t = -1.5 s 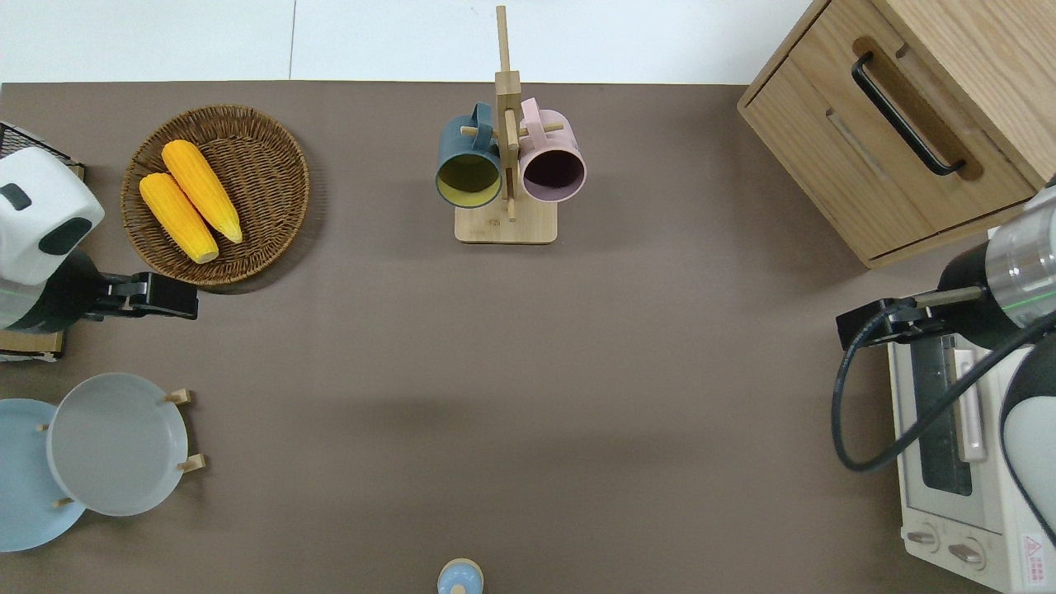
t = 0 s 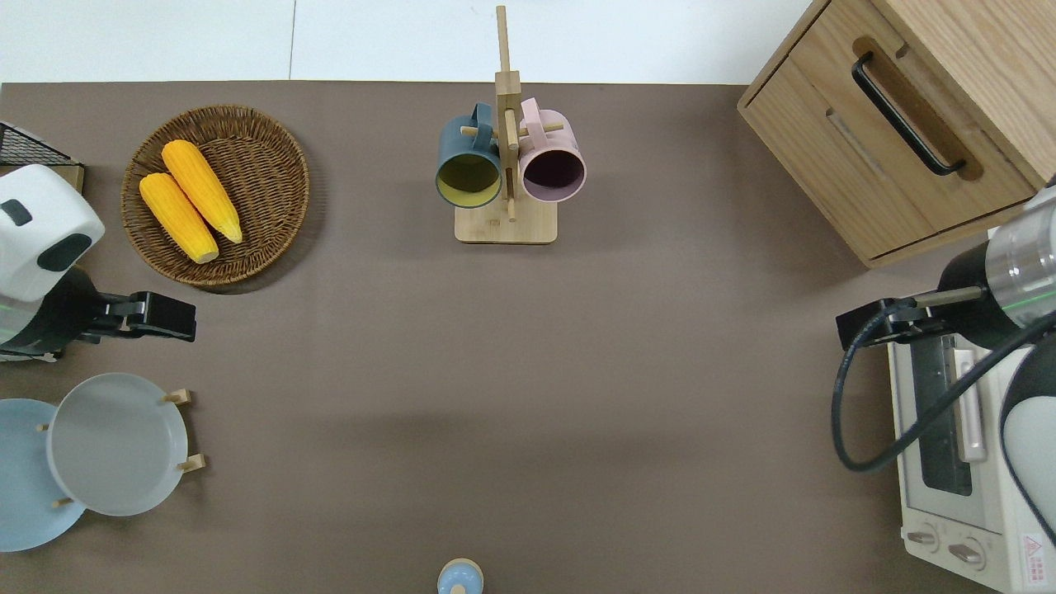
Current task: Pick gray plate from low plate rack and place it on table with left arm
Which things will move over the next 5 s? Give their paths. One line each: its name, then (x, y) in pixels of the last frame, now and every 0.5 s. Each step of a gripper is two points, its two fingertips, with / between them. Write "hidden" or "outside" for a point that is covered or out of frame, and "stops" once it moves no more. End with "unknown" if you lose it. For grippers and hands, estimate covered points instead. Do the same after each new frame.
gray plate: (117, 444) (117, 444) (117, 444) (117, 444) (117, 444) (117, 444) (117, 444) (115, 444) (87, 440) (78, 438) (133, 428)
left gripper: (195, 317)/(195, 330) (181, 357)/(181, 370) (165, 394)/(165, 405) (140, 404)/(140, 414) (115, 413)/(115, 423) (95, 422)/(95, 431) (90, 426)/(89, 435) (84, 430)/(82, 439) (51, 425)/(50, 434) (40, 422)/(39, 430) (89, 413)/(88, 420)

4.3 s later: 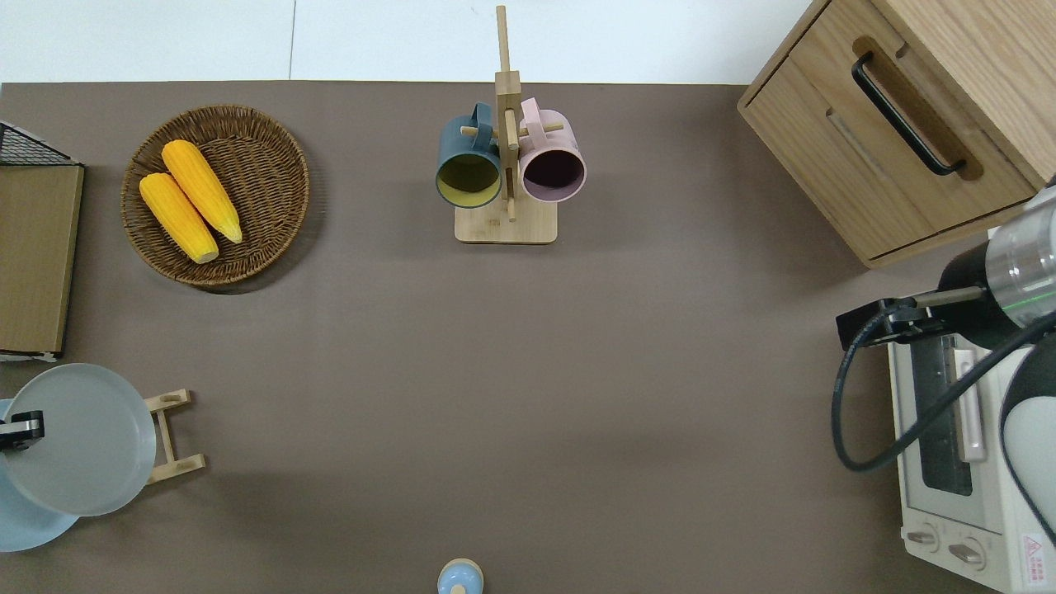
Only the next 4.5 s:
gray plate: (79, 439) (78, 437) (207, 417) (261, 414) (284, 419) (309, 421) (319, 422) (332, 420) stops
left gripper: (43, 424)/(41, 432) (37, 419)/(37, 428) (159, 405)/(157, 409) (214, 402)/(210, 405) (240, 404)/(236, 406) (268, 408)/(263, 409) (279, 409)/(274, 410) (289, 408)/(285, 411) (281, 400)/(279, 405) (244, 375)/(241, 380)

